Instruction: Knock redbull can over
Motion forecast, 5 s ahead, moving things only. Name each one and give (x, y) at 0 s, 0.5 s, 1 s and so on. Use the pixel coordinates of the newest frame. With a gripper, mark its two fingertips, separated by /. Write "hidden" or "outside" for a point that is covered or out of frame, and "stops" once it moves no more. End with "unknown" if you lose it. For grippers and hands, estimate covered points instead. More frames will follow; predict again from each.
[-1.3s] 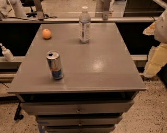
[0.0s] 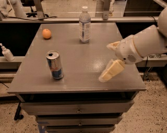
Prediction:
blue and silver Red Bull can: (55, 65) (55, 65) (55, 65) (55, 65) (55, 65) (60, 63) (71, 55) (83, 40) (86, 38) (85, 44) (84, 53)
robot gripper with yellow fingers: (101, 80)/(107, 46) (79, 79)/(89, 48) (61, 78)/(73, 48) (51, 80)/(63, 53) (45, 75)/(53, 59) (54, 68)/(58, 59) (66, 60)/(70, 51) (78, 47)/(80, 38) (83, 45)/(83, 36) (84, 52)/(82, 43) (85, 61)/(82, 51)

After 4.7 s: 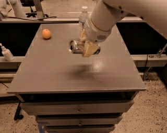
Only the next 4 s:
blue and silver Red Bull can: (85, 48) (84, 55) (84, 58) (84, 60) (80, 62) (77, 62) (78, 63) (78, 64) (77, 62)
robot gripper with yellow fingers: (84, 56)/(82, 46) (85, 63)/(83, 53) (85, 66)/(83, 56) (86, 68)/(82, 57) (89, 73)/(80, 52) (93, 77)/(79, 45) (96, 77)/(82, 44) (100, 77)/(86, 43) (110, 72)/(98, 38)

